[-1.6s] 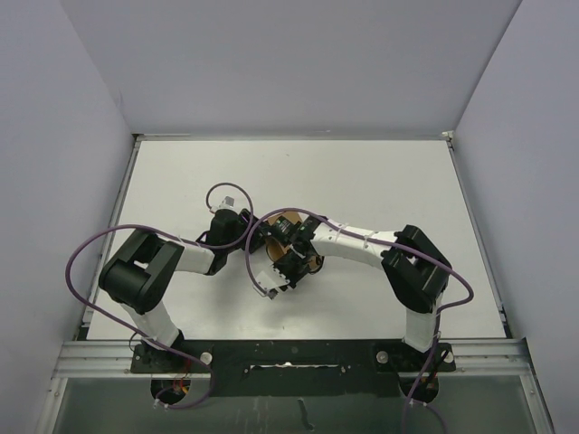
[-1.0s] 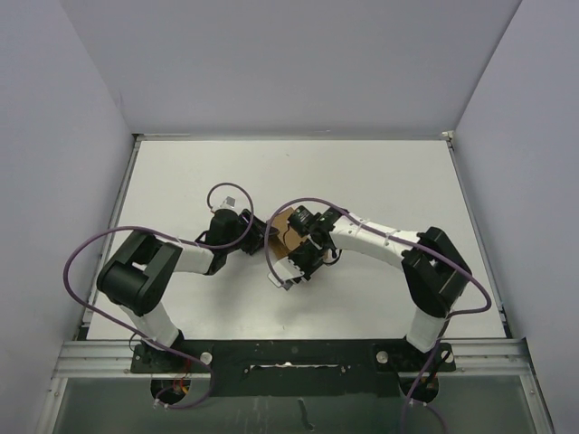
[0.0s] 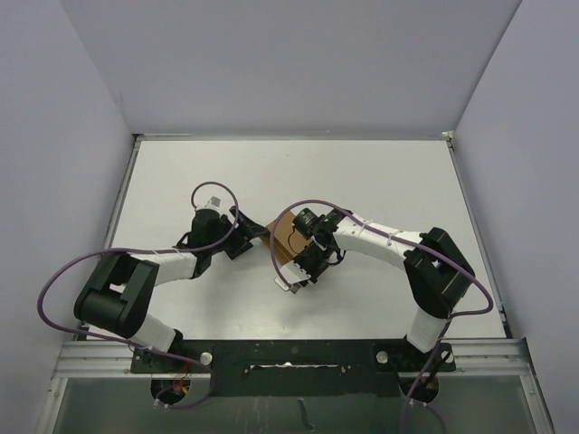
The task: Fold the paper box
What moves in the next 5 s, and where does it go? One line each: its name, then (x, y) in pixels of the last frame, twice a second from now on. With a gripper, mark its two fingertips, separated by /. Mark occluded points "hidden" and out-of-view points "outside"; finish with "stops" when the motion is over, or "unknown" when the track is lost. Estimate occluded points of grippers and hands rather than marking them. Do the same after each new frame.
robot's left gripper: (252, 244)/(266, 230) (259, 237)/(271, 225) stops
robot's right gripper: (304, 279)/(302, 277) (304, 279)/(302, 277) (300, 281)/(298, 279) (295, 282)/(293, 280) (292, 285)/(290, 283) (289, 284)/(287, 282) (288, 283)/(286, 281) (286, 283)/(284, 282) (287, 284)/(285, 282) stops

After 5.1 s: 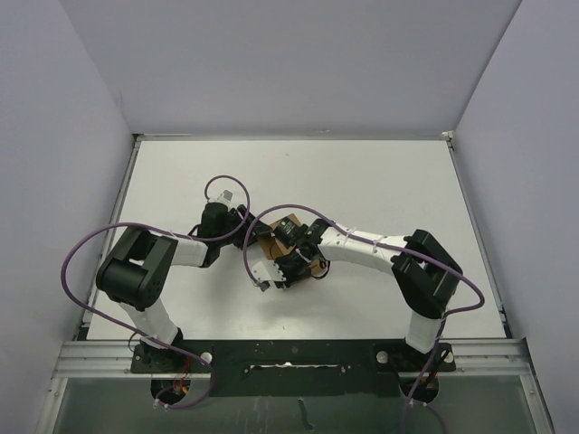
robot's left gripper: (262, 237)/(270, 230) (262, 237)/(270, 230) (262, 236)/(270, 229) (262, 236)/(271, 229) (262, 238)/(272, 230) (262, 240)/(275, 228) (263, 240)/(274, 229) (267, 237)/(275, 230) (268, 236)/(275, 229) (263, 241)/(280, 227) (261, 268)/(280, 252)
robot's right gripper: (290, 282)/(289, 280) (293, 281)/(291, 278) (297, 277)/(295, 273) (299, 277)/(295, 268) (300, 275)/(294, 259) (316, 241)/(318, 227) (314, 241)/(319, 235) (310, 245)/(314, 242) stops

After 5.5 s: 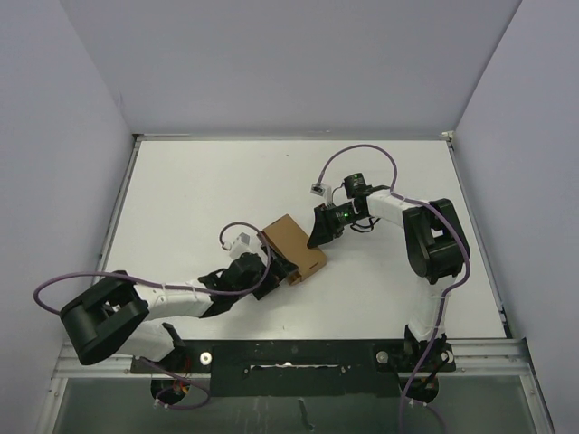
robot's left gripper: (277, 282)/(296, 266) (290, 281)/(303, 268) (294, 277)/(301, 271) (298, 275)/(303, 271) (273, 259)/(289, 249) (252, 254)/(267, 243) (256, 243)/(266, 236) (263, 233)/(264, 232) (252, 238)/(268, 227) (279, 282)/(295, 273) (287, 280)/(298, 272)

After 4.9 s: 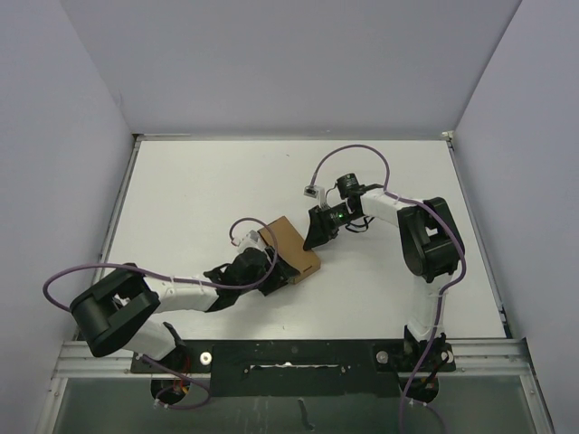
brown cardboard box: (290, 250) (290, 250) (290, 250) (290, 250) (289, 250) (289, 250) (306, 254) stops
robot's left gripper: (287, 280)/(298, 272) (291, 276)/(296, 272) (290, 277)/(299, 271) (254, 250)/(276, 242) (241, 228)/(253, 222) (256, 232)/(262, 230) (257, 262)/(266, 259) (260, 258)/(276, 253) (267, 256)/(280, 252) (270, 254)/(281, 250) (259, 242)/(279, 237)
robot's right gripper: (304, 248)/(306, 246) (303, 248)/(306, 246) (303, 248)/(307, 245) (316, 238)/(319, 228) (324, 261)/(324, 260) (320, 269)/(320, 268) (341, 258)/(339, 241) (341, 274)/(335, 252) (336, 269)/(332, 256) (335, 264)/(333, 258) (328, 266)/(324, 234)

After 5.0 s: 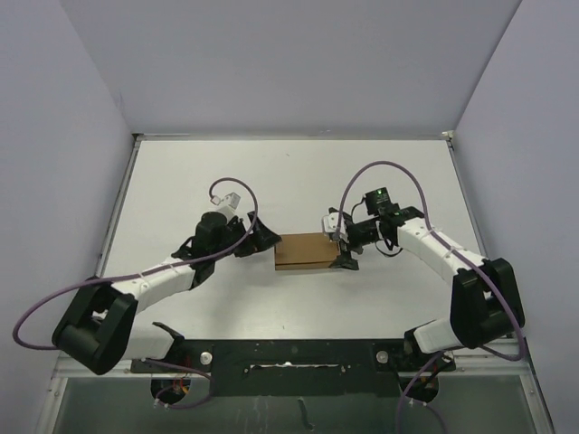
brown cardboard box: (307, 251) (307, 251) (307, 251) (307, 251) (308, 252) (312, 254) (315, 256) (326, 249) (355, 240) (362, 262) (362, 262)
robot's left gripper: (260, 243)/(280, 238) (251, 258)/(270, 250) (253, 258)/(270, 250) (252, 257)/(270, 249) (251, 259)/(269, 250) (250, 257)/(269, 251) (269, 248)/(290, 267) (258, 243)/(271, 249) (272, 243)/(284, 246) (287, 232)/(297, 235) (268, 244)/(282, 246)
robot's right gripper: (329, 266)/(324, 234) (329, 266)/(328, 237) (334, 239)/(343, 229) (332, 242)/(340, 237) (335, 242)/(339, 241) (337, 243)/(338, 243) (342, 241)/(343, 242) (347, 240)/(348, 241) (352, 244)/(353, 245) (381, 229)/(384, 228) (392, 240)/(394, 236)

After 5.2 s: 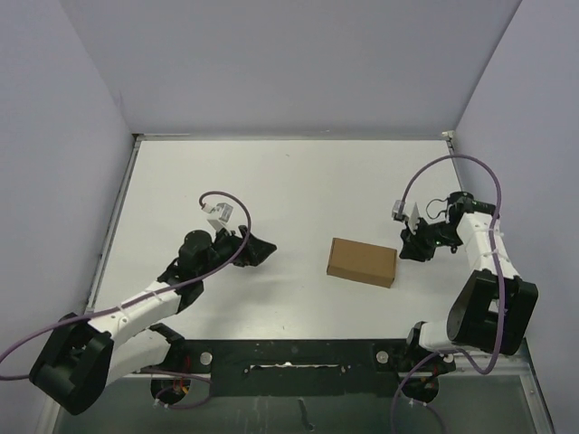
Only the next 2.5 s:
brown cardboard box: (362, 262) (353, 260) (327, 248) stops
robot's left gripper: (259, 244)/(275, 246) (255, 251)/(271, 252) (245, 225)/(262, 224) (236, 167)/(259, 169) (223, 157)/(250, 161) (218, 162)/(245, 166)
robot's right gripper: (400, 256)/(401, 253) (386, 274)/(387, 273) (360, 218)/(361, 216) (396, 171)/(419, 138) (418, 149)/(456, 128) (426, 148)/(469, 134)

